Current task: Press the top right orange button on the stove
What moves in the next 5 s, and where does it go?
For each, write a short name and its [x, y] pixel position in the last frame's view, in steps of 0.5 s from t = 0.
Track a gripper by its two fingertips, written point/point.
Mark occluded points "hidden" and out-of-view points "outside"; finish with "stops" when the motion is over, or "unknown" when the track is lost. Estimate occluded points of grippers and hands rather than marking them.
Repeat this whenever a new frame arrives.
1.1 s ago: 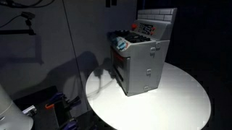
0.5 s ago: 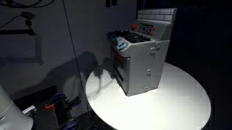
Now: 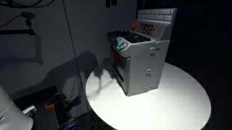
black robot gripper: [108, 7]/[114, 5] [113, 9]/[119, 8] [124, 12]/[132, 10] [130, 15]/[137, 14] [136, 19]/[142, 18] [142, 22]/[147, 21] [144, 23]/[150, 22] [147, 26]/[152, 25] [149, 29]/[154, 28] [150, 30]/[154, 29] [150, 31]/[154, 30]

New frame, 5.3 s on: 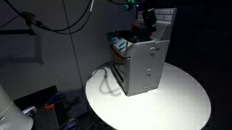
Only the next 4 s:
black robot gripper: [150, 31]/[154, 31] [151, 31]/[155, 31] [152, 31]/[156, 31] [153, 31]/[157, 31] [154, 31]/[158, 31] [153, 30]/[157, 29] [146, 25]/[151, 24] [134, 21]/[141, 22] [126, 14]/[135, 13]

